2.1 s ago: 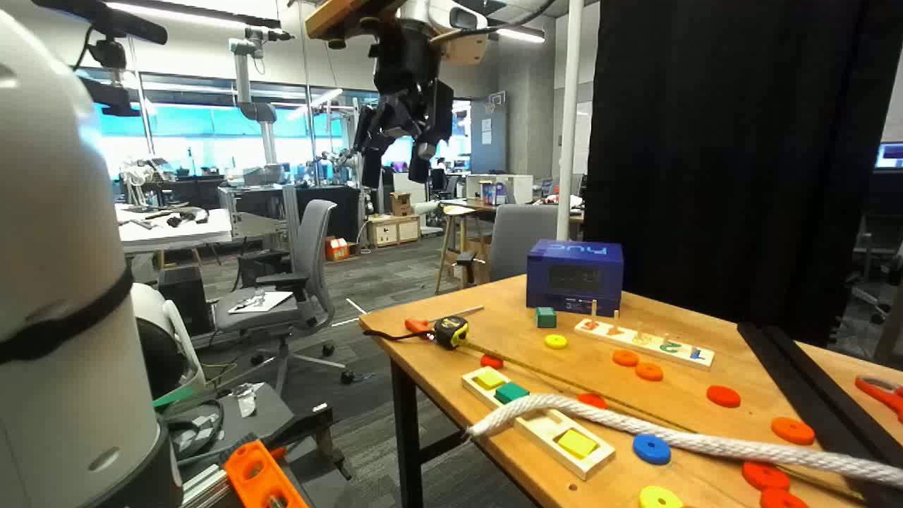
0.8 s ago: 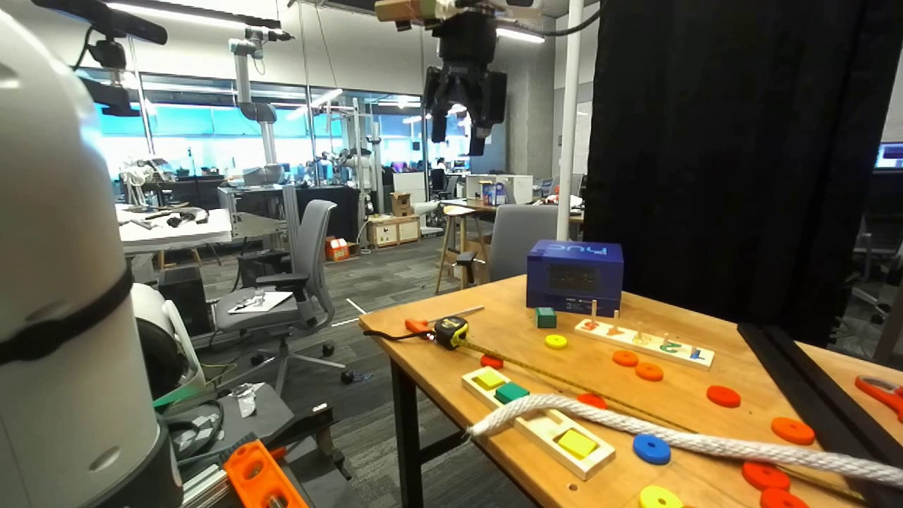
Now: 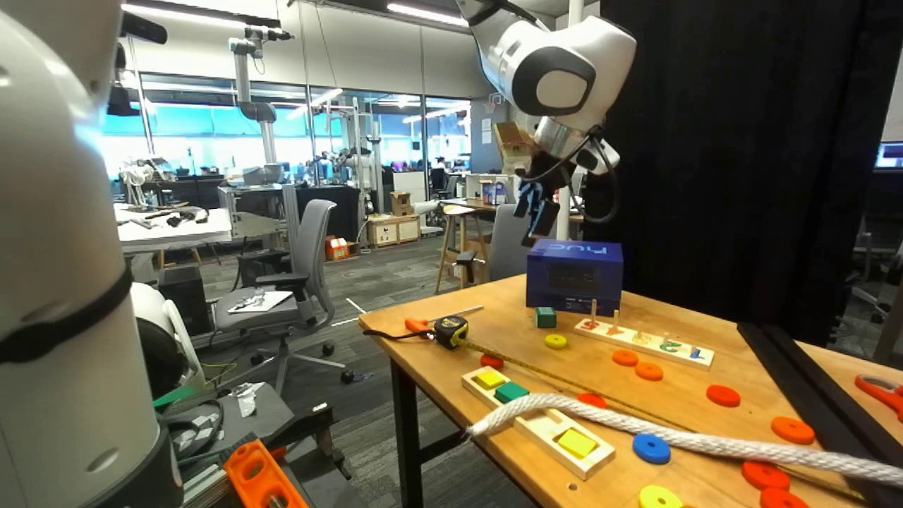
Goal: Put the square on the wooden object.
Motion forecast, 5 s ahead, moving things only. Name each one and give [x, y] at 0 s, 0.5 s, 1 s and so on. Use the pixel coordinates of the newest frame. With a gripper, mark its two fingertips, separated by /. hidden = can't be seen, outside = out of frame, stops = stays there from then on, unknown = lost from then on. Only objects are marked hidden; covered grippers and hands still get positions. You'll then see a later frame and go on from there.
gripper: [527, 245]/[518, 218] [530, 277]/[530, 253] [535, 305]/[538, 281] [541, 316]/[541, 295] [541, 315]/[540, 295] [541, 325]/[539, 305] [543, 328]/[541, 317] [548, 325]/[546, 315] [555, 313]/[556, 302] [541, 318]/[545, 305] [526, 312]/[534, 299]

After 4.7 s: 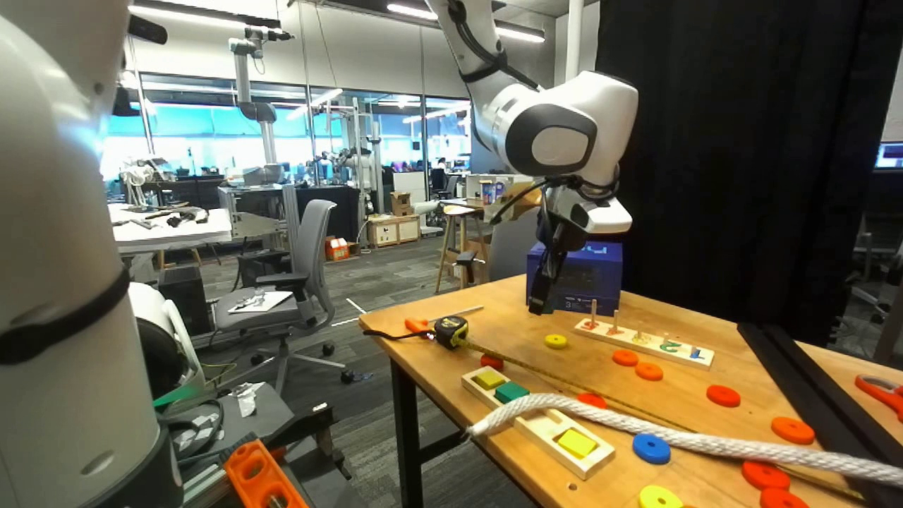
green cube block: [542, 305] [523, 315] [504, 339] [521, 365] [543, 380] [545, 381] [543, 390] [546, 401] [549, 412] [554, 408] [554, 400]
gripper: [536, 313]/[541, 300] [512, 320]/[524, 308] [486, 346]/[505, 337] [498, 371]/[522, 362] [522, 391]/[549, 381] [523, 388]/[549, 378] [520, 395]/[547, 385] [522, 409]/[548, 399] [526, 417]/[552, 407] [531, 414]/[556, 404] [533, 405]/[556, 395]

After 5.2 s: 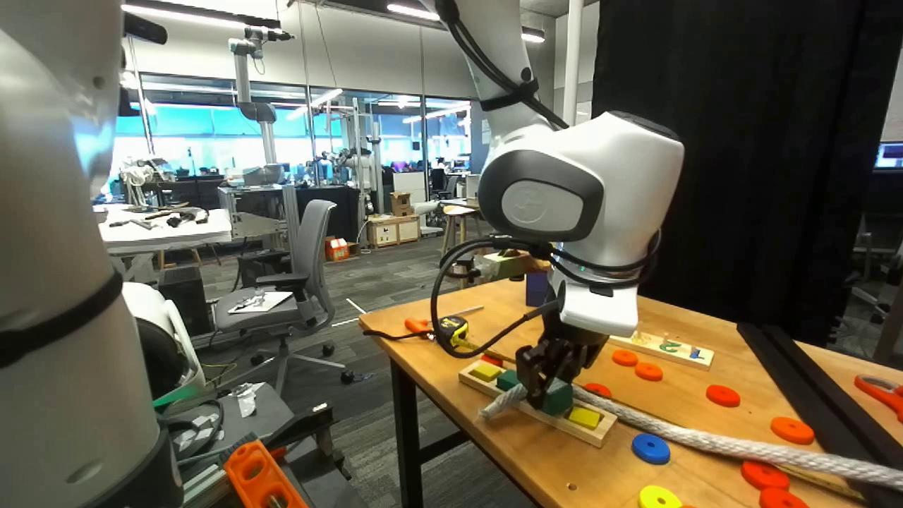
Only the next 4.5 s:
gripper: [533, 403]/[556, 392] [526, 399]/[566, 378] [524, 393]/[567, 369] [518, 340]/[547, 307] [462, 290]/[475, 259] [399, 246]/[398, 225] [384, 225]/[358, 212] [415, 192]/[369, 194] [410, 171]/[379, 162] [409, 171]/[379, 161]

